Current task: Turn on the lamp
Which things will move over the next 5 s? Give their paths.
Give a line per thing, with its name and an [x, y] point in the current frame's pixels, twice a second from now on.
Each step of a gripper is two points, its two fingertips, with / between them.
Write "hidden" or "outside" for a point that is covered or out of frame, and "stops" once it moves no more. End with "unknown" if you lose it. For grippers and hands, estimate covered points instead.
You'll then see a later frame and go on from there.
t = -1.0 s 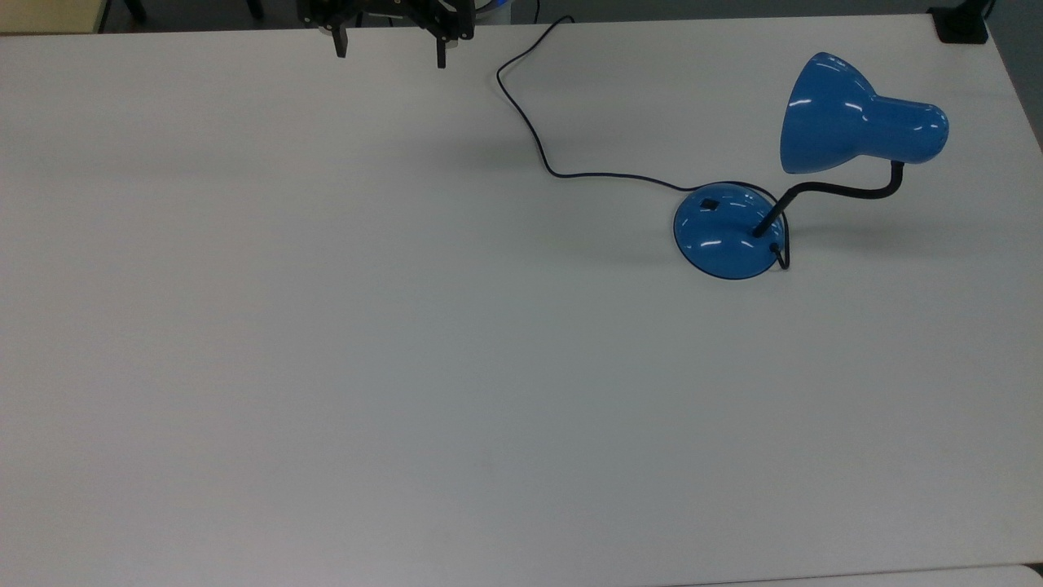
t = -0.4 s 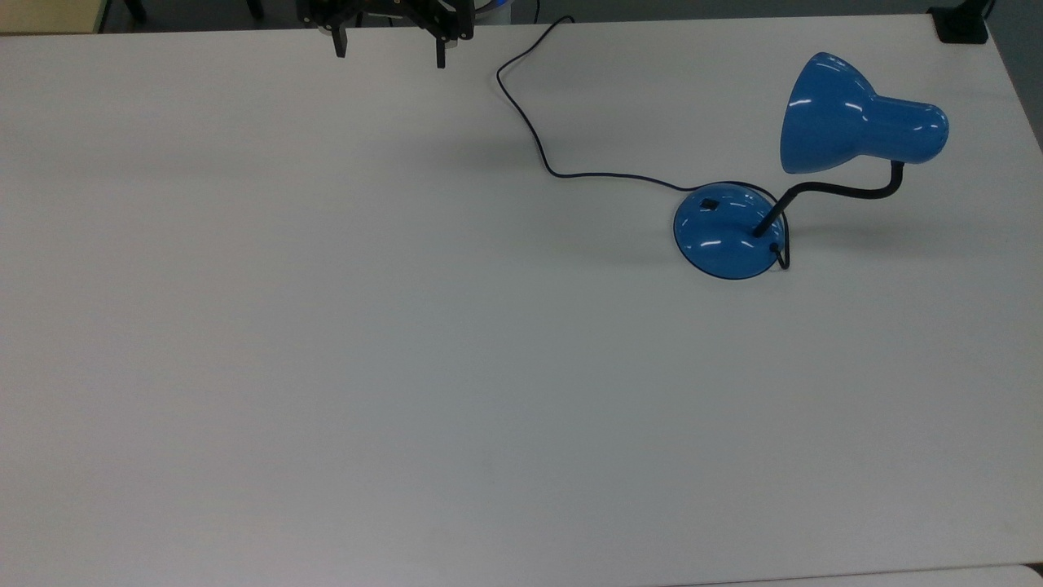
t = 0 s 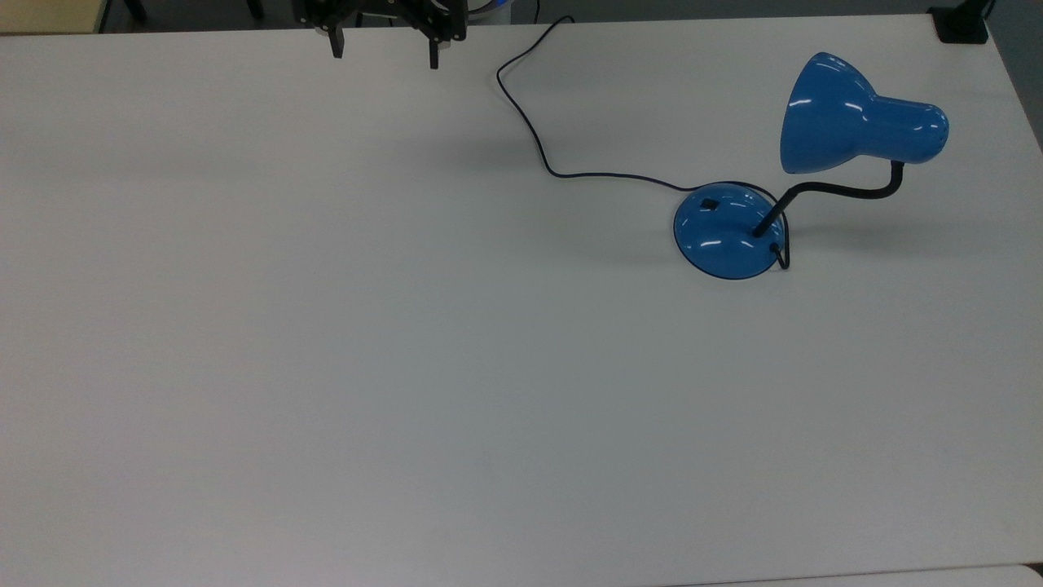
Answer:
gripper: [345, 49]/[430, 59] [374, 64]/[402, 63] [410, 78]/[411, 78] [555, 164]/[555, 163] [660, 181]/[661, 180] [701, 205]/[702, 205] [720, 209]/[721, 209] [723, 211]/[723, 211] [721, 199]/[722, 199] [718, 203]/[718, 202] [720, 208]/[721, 208]

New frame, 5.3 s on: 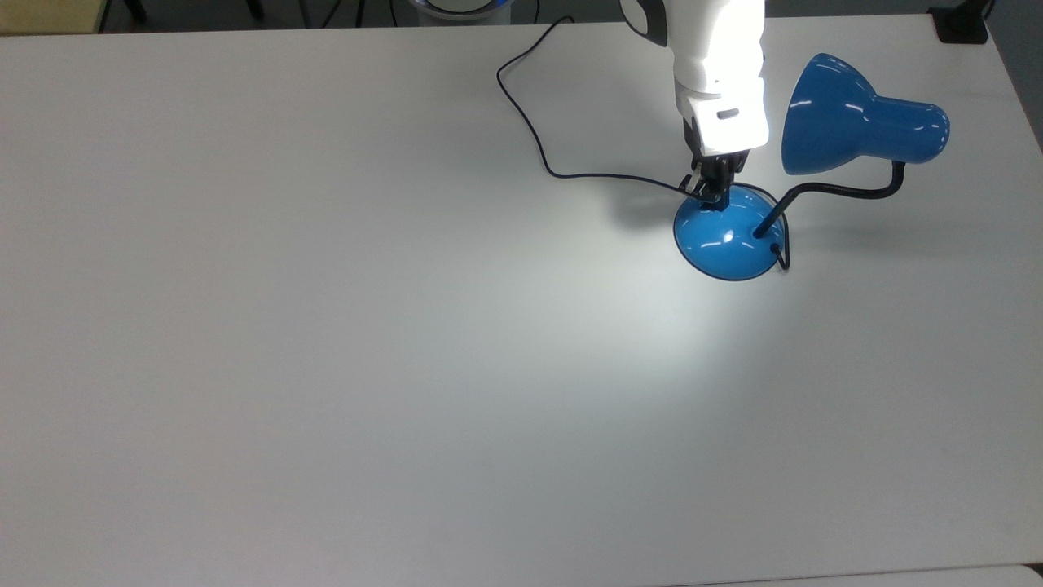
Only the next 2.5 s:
gripper: [721, 210]/[721, 209] [711, 206]/[711, 206] [628, 153]/[628, 153] [501, 113]/[502, 113] [427, 100]/[466, 103] [361, 80]/[448, 91]

